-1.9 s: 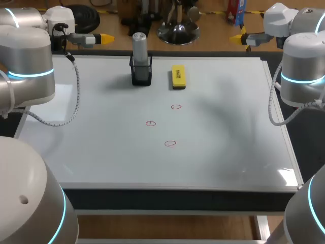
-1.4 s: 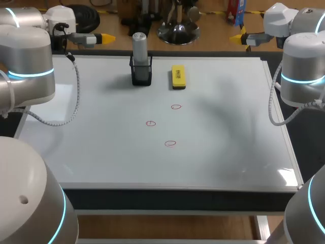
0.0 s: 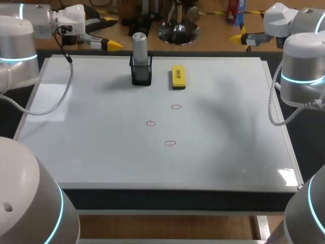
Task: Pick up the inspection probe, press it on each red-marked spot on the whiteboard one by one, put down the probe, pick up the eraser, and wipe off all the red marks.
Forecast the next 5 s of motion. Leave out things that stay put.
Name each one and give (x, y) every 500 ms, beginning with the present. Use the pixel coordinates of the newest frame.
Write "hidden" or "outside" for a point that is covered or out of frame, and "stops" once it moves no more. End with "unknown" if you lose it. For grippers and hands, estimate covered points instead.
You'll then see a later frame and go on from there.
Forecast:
silver cylindrical probe: (141, 57) (141, 57) (141, 57) (141, 57) (141, 57) (141, 57) (140, 57) (140, 52) (139, 41) (135, 27) (120, 26)
robot's left gripper: (120, 32) (131, 38) (139, 42) (143, 46) (145, 47) (146, 47) (144, 47) (144, 42) (144, 28) (140, 13) (127, 6)

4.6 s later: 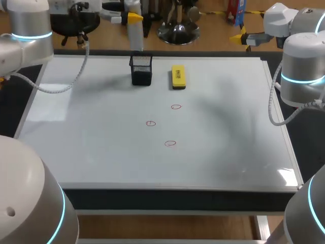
silver cylindrical probe: (135, 24) (116, 26) (97, 27) (80, 39) (72, 46) stops
robot's left gripper: (138, 10) (123, 6) (100, 14) (81, 26) (73, 33) stops
robot's right gripper: (246, 27) (246, 27) (246, 27) (246, 27) (246, 27) (246, 27) (243, 30) (231, 32) (221, 34) (214, 37) (213, 37)

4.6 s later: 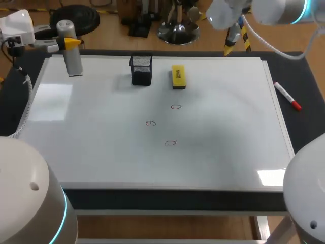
yellow whiteboard eraser: (178, 77) (178, 77) (178, 77) (178, 77) (178, 77) (178, 77) (178, 77) (180, 76) (191, 72) (211, 70) (235, 74)
robot's right gripper: (214, 38) (213, 37) (208, 41) (201, 54) (190, 65) (182, 73) (181, 76) (181, 78) (188, 72) (212, 69) (237, 74)

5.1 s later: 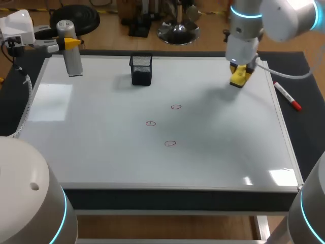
silver cylindrical probe: (71, 47) (71, 47) (71, 47) (71, 47) (71, 48) (77, 55) (89, 68) (106, 79) (123, 87) (140, 94) (146, 97)
yellow whiteboard eraser: (240, 75) (253, 80) stops
robot's left gripper: (72, 34) (72, 34) (72, 34) (72, 34) (72, 34) (78, 41) (91, 54) (108, 64) (126, 74) (142, 80) (150, 84)
robot's right gripper: (241, 75) (254, 80) stops

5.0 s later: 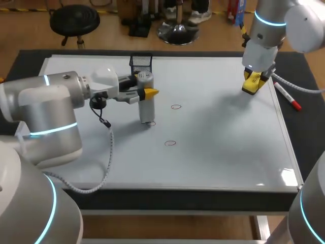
silver cylindrical probe: (146, 97) (149, 99) (150, 101) (150, 101) (148, 98) (138, 96) (116, 97) (95, 102) (79, 110) (71, 114) (70, 115)
robot's left gripper: (150, 84) (153, 86) (154, 89) (154, 89) (154, 89) (143, 81) (117, 82) (96, 89) (78, 97) (71, 100) (70, 101)

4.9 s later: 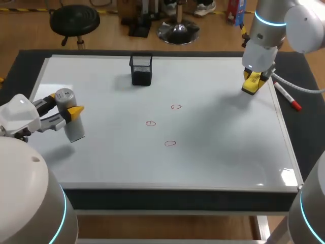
yellow whiteboard eraser: (253, 82) (227, 88) (194, 99) (167, 108) (150, 115) (147, 118) (148, 119) (154, 119) (157, 118) (156, 117) (153, 117)
robot's right gripper: (254, 82) (228, 88) (193, 100) (163, 109) (148, 115) (146, 118) (148, 121) (154, 120) (160, 120) (147, 115) (140, 121)

